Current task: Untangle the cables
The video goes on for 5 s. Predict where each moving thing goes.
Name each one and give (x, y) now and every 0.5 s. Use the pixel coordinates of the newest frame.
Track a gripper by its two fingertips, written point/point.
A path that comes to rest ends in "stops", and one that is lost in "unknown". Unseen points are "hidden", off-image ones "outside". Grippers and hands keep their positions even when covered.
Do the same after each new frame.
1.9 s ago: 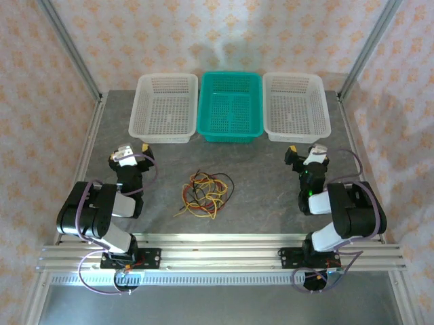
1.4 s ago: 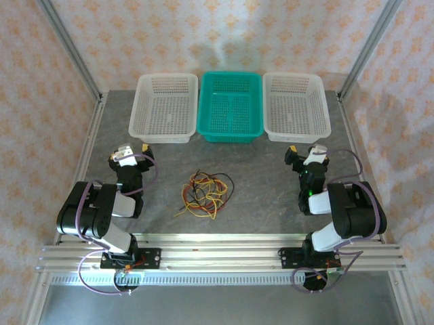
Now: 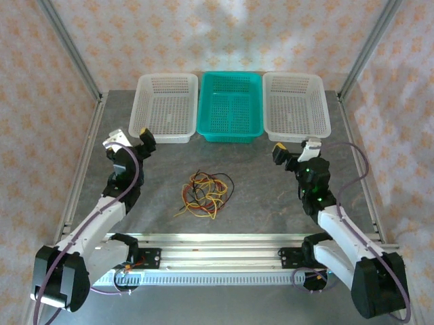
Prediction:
black cable: (202, 188) (202, 188) (202, 188) (202, 188) (202, 188) (205, 187) (215, 181) (223, 177) (228, 175) stops
black cable: (214, 189) (214, 189) (214, 189) (214, 189) (214, 189) (215, 188) (223, 183) (230, 179) (235, 177) stops
black cable: (200, 192) (200, 192) (200, 192) (200, 192) (200, 192) (203, 191) (212, 185) (220, 181) (224, 179) stops
yellow cable: (203, 197) (203, 197) (203, 197) (203, 197) (203, 197) (207, 196) (216, 189) (224, 185) (229, 183) stops
red cable: (205, 194) (205, 194) (205, 194) (205, 194) (205, 194) (208, 193) (217, 187) (226, 183) (231, 181) stops
robot's left gripper: (119, 142)/(142, 131) (137, 154)/(160, 144) (162, 178)/(184, 173) (174, 195)/(194, 191) (177, 197)/(197, 193) (186, 199)/(205, 197) (195, 194)/(216, 189) (213, 180)/(232, 178) (212, 168)/(231, 167) (195, 165)/(216, 163) (191, 172)/(210, 167)
robot's right gripper: (280, 144)/(303, 146) (282, 143)/(302, 154) (248, 164)/(267, 168) (224, 183)/(244, 181) (217, 187)/(236, 184) (232, 176)/(252, 176) (252, 173)/(268, 178) (258, 172)/(274, 178) (252, 167)/(271, 170) (237, 161)/(248, 159) (231, 162)/(240, 158)

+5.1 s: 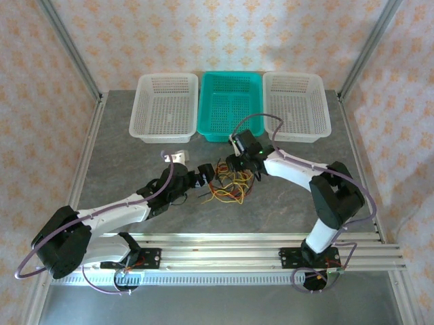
black cable: (228, 175) (228, 175) (228, 175) (228, 175) (228, 175) (228, 175) (230, 172) (231, 168) (237, 159) (246, 147) (255, 134)
robot's left gripper: (191, 171)/(211, 167) (195, 171)/(214, 166) (198, 170)/(217, 166) (199, 173)/(218, 169) (204, 169)/(223, 165) (208, 169)/(227, 165) (210, 169)/(229, 164) (212, 167)/(231, 162) (203, 177)/(224, 172) stops
robot's right gripper: (231, 163)/(240, 159) (232, 163)/(241, 158) (230, 170)/(239, 165) (230, 170)/(237, 166) (231, 167)/(232, 167) (231, 167)/(231, 167) (233, 167)/(233, 167) (239, 163)/(239, 163) (239, 157)/(239, 157) (255, 141)/(255, 141) (269, 126)/(269, 126)

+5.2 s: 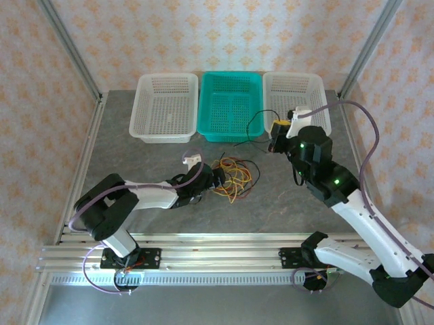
black cable: (258, 129) (271, 118) (284, 107) (289, 103) (289, 105) stops
robot's left gripper: (199, 178)/(220, 173) (196, 152)/(218, 147) (208, 126)/(231, 123) (239, 110)/(261, 109) (250, 109)/(272, 109) (249, 110)/(271, 111) (233, 122)/(256, 124) (209, 153)/(230, 152) (200, 165)/(221, 163) (186, 175)/(204, 169) (187, 174)/(205, 168)
robot's right gripper: (276, 122)/(276, 122) (279, 115)/(279, 115) (299, 97)/(299, 97) (310, 91)/(310, 91) (302, 87)/(302, 87) (299, 87)/(305, 91) (292, 98)/(299, 102) (265, 133)/(272, 135) (239, 142)/(247, 143) (225, 142)/(232, 143) (218, 153)/(225, 153)

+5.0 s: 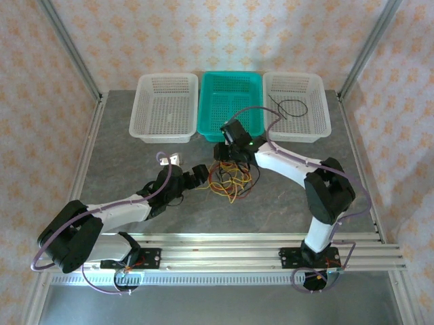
black cable: (239, 175) (239, 175) (238, 173) (237, 172) (236, 170) (232, 164) (230, 155) (231, 144) (233, 133) (239, 124) (253, 121)
robot's left gripper: (187, 174)/(205, 168) (189, 174)/(206, 168) (190, 175)/(207, 169) (191, 177)/(208, 170) (199, 167)/(217, 163) (207, 162)/(222, 160) (207, 165)/(223, 163) (206, 169)/(222, 167) stops
robot's right gripper: (218, 153)/(225, 153) (220, 152)/(229, 152) (220, 154)/(225, 154) (221, 152)/(221, 152) (218, 140)/(218, 140) (220, 132)/(220, 132) (230, 121)/(230, 121) (249, 103)/(249, 103) (264, 85)/(264, 85) (277, 71)/(277, 71) (292, 65)/(292, 65)

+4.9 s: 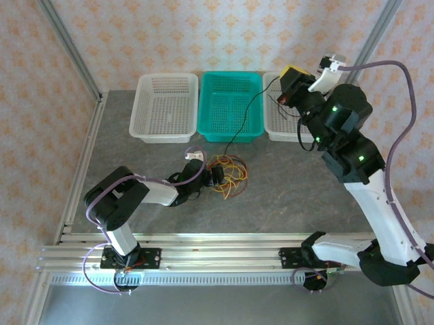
black cable: (246, 118) (281, 133) (273, 138) (280, 127) (289, 107) (290, 92) (287, 96) (287, 104) (288, 109) (288, 113) (288, 113)
robot's left gripper: (204, 171)/(220, 170) (204, 170)/(221, 169) (211, 143)/(229, 142) (227, 118)/(249, 117) (242, 96)/(266, 97) (252, 92)/(275, 93) (251, 100)/(274, 101) (251, 105)/(273, 107) (246, 118)/(268, 120) (232, 129)/(255, 133) (211, 157)/(233, 158)
robot's right gripper: (287, 67)/(287, 67) (298, 69)/(298, 69) (295, 81)/(295, 81) (300, 60)/(300, 60) (311, 32)/(311, 32) (319, 26)/(319, 26) (307, 49)/(307, 49) (300, 74)/(306, 77) (296, 78)/(306, 84) (298, 84)/(308, 89) (269, 127)/(279, 130)

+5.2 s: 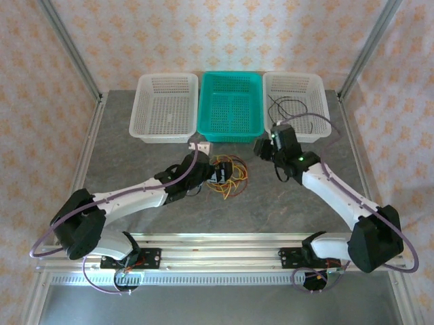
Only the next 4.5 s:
black cable: (229, 171) (229, 171) (229, 171) (229, 171) (229, 171) (229, 171) (229, 170) (228, 167) (227, 163) (225, 158)
robot's left gripper: (206, 164)/(229, 165) (202, 176)/(220, 174) (182, 176)/(197, 167) (182, 173)/(197, 164) (186, 173)/(200, 165) (187, 173)/(202, 166) (191, 171)/(210, 167) (198, 172)/(217, 170) stops
robot's right gripper: (259, 145)/(268, 148) (238, 163)/(244, 164) (219, 164)/(226, 164) (213, 167)/(220, 167) (215, 171)/(222, 171) (218, 171)/(219, 171) (220, 165)/(220, 165) (220, 161)/(220, 161) (222, 155)/(222, 155) (225, 148)/(225, 148)

